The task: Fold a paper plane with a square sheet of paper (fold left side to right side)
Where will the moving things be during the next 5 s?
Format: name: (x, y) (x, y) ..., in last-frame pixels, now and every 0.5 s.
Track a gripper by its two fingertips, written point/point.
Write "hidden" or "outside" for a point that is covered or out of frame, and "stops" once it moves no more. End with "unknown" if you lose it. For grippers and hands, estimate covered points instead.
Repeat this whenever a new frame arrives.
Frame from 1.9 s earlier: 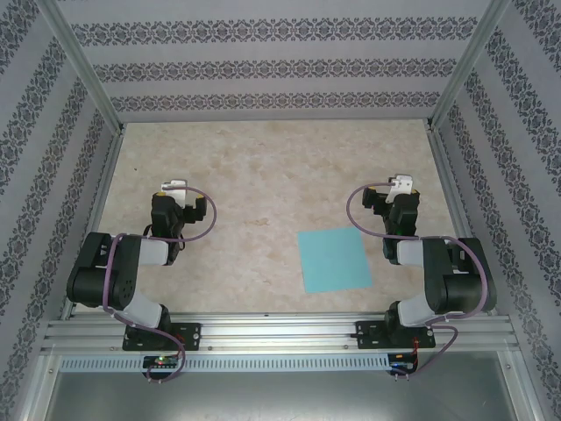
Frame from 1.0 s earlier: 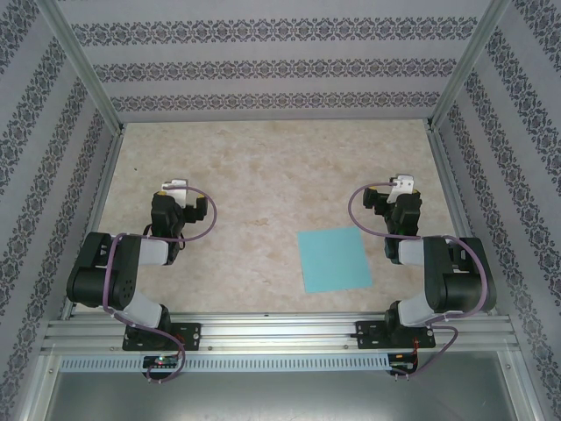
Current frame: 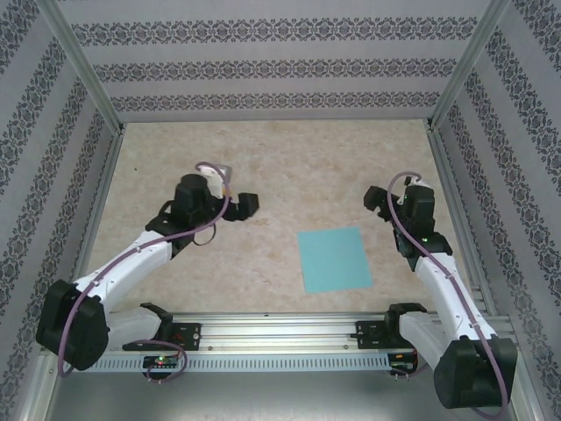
light blue paper sheet: (333, 259) (333, 259) (333, 259) (330, 260) (323, 262) (320, 262) (320, 262) (319, 261) (317, 259) (320, 248) (315, 222)
robot's left gripper: (230, 193)/(256, 196) (301, 252)/(322, 258) (309, 264)/(331, 268) (309, 270)/(331, 274) (308, 269)/(331, 274) (308, 269)/(331, 274) (308, 269)/(331, 273) (308, 269)/(331, 273) (300, 259)/(324, 265) (253, 223)/(274, 220) (268, 215)/(281, 209)
robot's right gripper: (372, 191)/(399, 204) (348, 233)/(373, 242) (341, 243)/(366, 250) (335, 246)/(360, 253) (326, 249)/(351, 255) (319, 248)/(341, 255) (314, 246)/(335, 256) (313, 250)/(330, 256) (321, 248)/(329, 252) (323, 234)/(328, 238) (319, 211)/(321, 214)

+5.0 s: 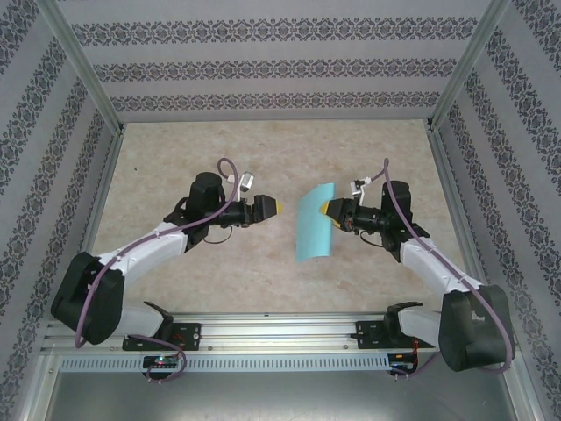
light blue paper sheet: (315, 222) (313, 201) (311, 198) (293, 207) (275, 217) (270, 217) (269, 216) (268, 212) (269, 212) (273, 211) (278, 211)
robot's left gripper: (268, 215)/(281, 209) (292, 200)/(299, 193) (298, 197)/(299, 197) (275, 211)/(275, 211) (251, 214)/(251, 214) (249, 211)/(249, 211) (248, 210)/(248, 210) (246, 207)/(246, 207) (247, 209)/(254, 206) (259, 200)/(269, 194) (267, 201)/(276, 195)
robot's right gripper: (319, 210)/(321, 214) (322, 189)/(323, 192) (323, 188)/(323, 192) (329, 202)/(340, 211) (328, 225)/(341, 234) (294, 214)/(302, 220) (284, 206)/(291, 211) stops

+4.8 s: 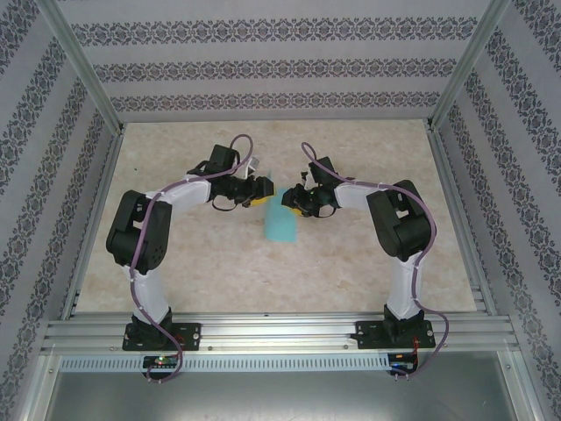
robot's left gripper: (266, 200)/(275, 194) (269, 203)/(279, 197) (270, 204)/(280, 198) (270, 205)/(280, 198) (267, 203)/(278, 197) (265, 212)/(276, 208) (270, 216)/(279, 212) (269, 216)/(281, 213) (269, 217)/(283, 214) stops
robot's right gripper: (282, 205)/(290, 210) (291, 193)/(299, 200) (281, 185)/(288, 193) (281, 194)/(285, 198) (284, 194)/(285, 195) (291, 200)/(292, 200) (293, 199)/(296, 202) (310, 199)/(315, 203) (307, 206)/(312, 209) (303, 206)/(308, 209) (303, 206)/(307, 209)

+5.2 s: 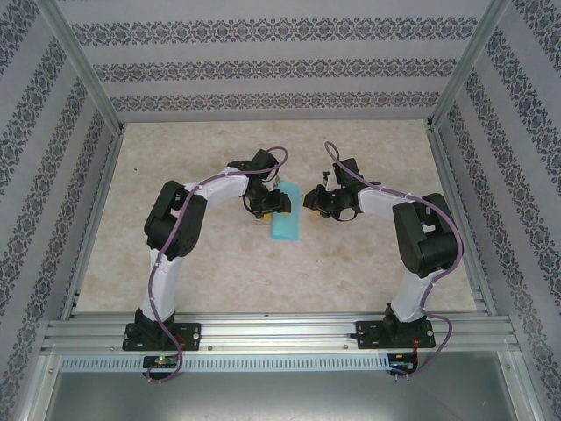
robot's right gripper: (303, 206)/(307, 208) (303, 206)/(306, 209) (301, 208)/(303, 210) (297, 212)/(299, 214) (293, 214)/(294, 215) (294, 216)/(296, 216) (294, 216)/(296, 217) (294, 216)/(295, 217) (293, 216)/(295, 217) (285, 195)/(286, 196) (282, 198)/(283, 199)

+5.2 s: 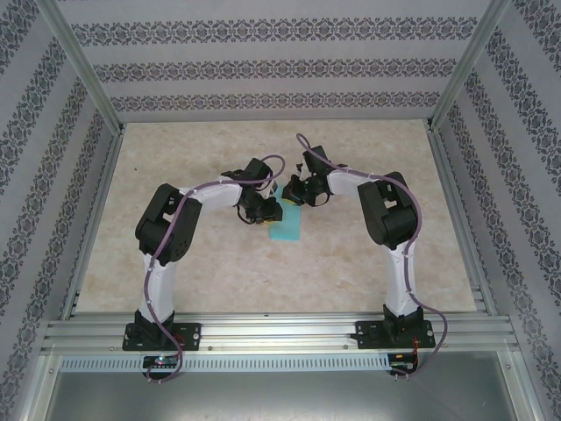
robot's left gripper: (273, 222)/(279, 221) (270, 230)/(276, 229) (270, 244)/(276, 244) (275, 231)/(282, 230) (279, 227)/(285, 226) (278, 232)/(284, 231) (278, 232)/(284, 231) (279, 232)/(284, 230) (282, 220)/(288, 218) (278, 220)/(283, 219) (270, 206)/(275, 203)
robot's right gripper: (283, 199)/(284, 200) (280, 203)/(281, 204) (280, 204)/(281, 204) (280, 203)/(281, 204) (280, 203)/(282, 203) (286, 196)/(289, 198) (296, 222)/(299, 224) (293, 235)/(295, 237) stops

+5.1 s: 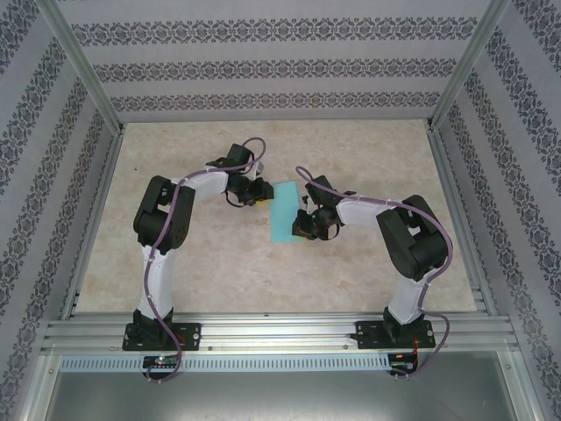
robot's left gripper: (266, 201)/(272, 198) (265, 206)/(270, 204) (278, 206)/(284, 205) (278, 202)/(283, 201) (273, 190)/(279, 188) (272, 184)/(279, 181) (252, 183)/(261, 180) (271, 226)/(278, 223) stops
robot's right gripper: (294, 235)/(296, 236) (294, 235)/(296, 236) (294, 236)/(296, 236) (293, 236)/(296, 236) (293, 235)/(295, 236) (292, 234)/(295, 235) (296, 216)/(305, 219) (298, 215)/(307, 219) (297, 216)/(306, 221) (294, 218)/(304, 223) (292, 222)/(301, 226)

